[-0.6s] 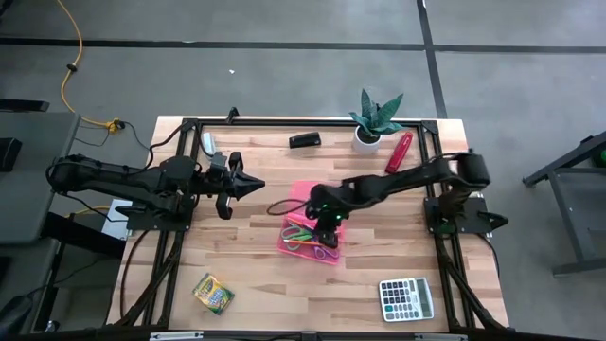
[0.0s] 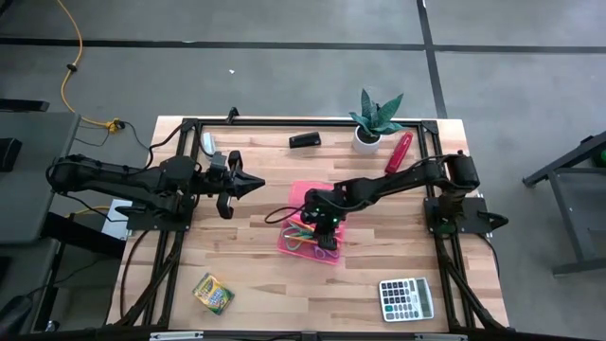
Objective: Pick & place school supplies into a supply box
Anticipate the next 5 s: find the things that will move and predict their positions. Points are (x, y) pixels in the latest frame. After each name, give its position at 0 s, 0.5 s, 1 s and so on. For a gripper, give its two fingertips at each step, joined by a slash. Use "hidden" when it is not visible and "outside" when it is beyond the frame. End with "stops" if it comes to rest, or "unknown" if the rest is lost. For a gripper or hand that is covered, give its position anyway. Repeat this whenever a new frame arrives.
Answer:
robot's left gripper: (265, 183)/(265, 183) (265, 183)/(265, 183) (265, 184)/(265, 184) (265, 184)/(265, 184) (263, 185)/(263, 185) (242, 178)/(242, 178) (235, 189)/(235, 189) (239, 194)/(239, 194) stops
robot's right gripper: (316, 238)/(316, 235) (328, 236)/(327, 226) (332, 202)/(332, 192) (339, 189)/(339, 181) (339, 187)/(339, 187) (339, 190)/(339, 190) (339, 189)/(339, 189) (340, 188)/(340, 188) (367, 191)/(367, 191) (387, 185)/(387, 184) (386, 189)/(386, 189)

